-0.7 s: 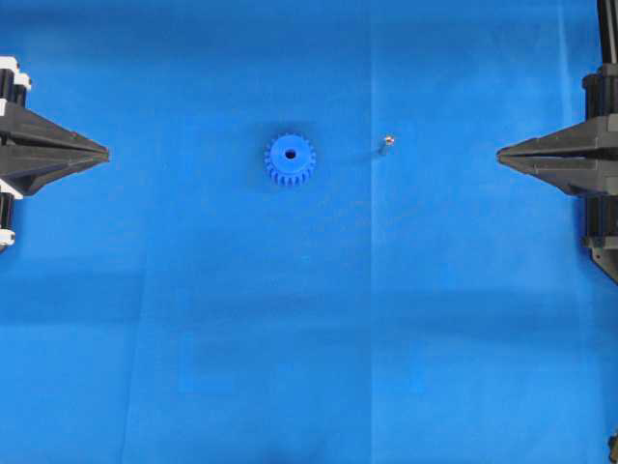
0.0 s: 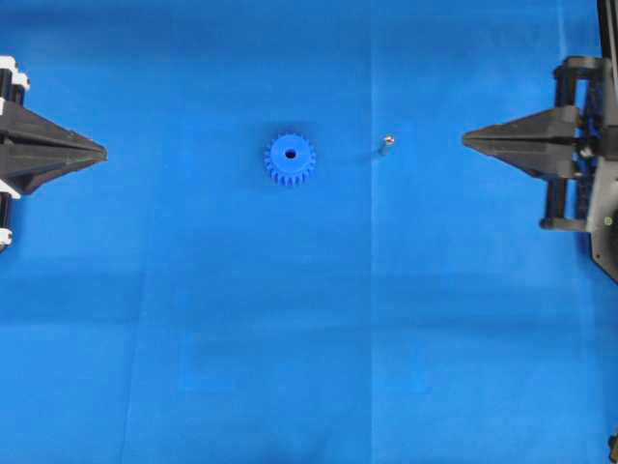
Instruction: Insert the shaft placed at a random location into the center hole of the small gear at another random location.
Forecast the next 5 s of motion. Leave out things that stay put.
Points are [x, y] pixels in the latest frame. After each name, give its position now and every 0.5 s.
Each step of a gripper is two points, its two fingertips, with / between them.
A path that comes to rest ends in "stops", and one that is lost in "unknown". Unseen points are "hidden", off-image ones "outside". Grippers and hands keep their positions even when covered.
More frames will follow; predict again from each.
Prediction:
small metal shaft: [386, 144] [386, 144] [386, 144] [386, 144] [386, 144] [391, 141] [395, 136] [372, 135] [334, 135] [297, 136] [289, 138]
robot's right gripper: [468, 146]/[468, 137] [400, 157]/[414, 108] [381, 157]/[399, 115] [379, 151]/[392, 122] [383, 142]/[385, 138] [388, 138]/[390, 134] [391, 131]/[392, 126] [386, 129]/[388, 124] [324, 136]/[326, 130] [276, 136]/[278, 131] [276, 138]/[277, 133]

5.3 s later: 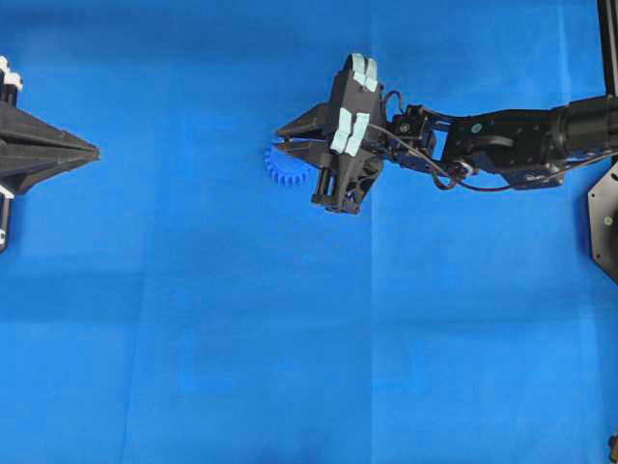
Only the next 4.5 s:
robot's right gripper: [277, 144]/[278, 138] [277, 147]/[278, 142] [279, 153]/[281, 149] [280, 154]/[281, 149] [279, 156]/[282, 147] [272, 177]/[289, 127] [267, 164]/[284, 111] [270, 158]/[287, 103] [286, 163]/[302, 108] unknown

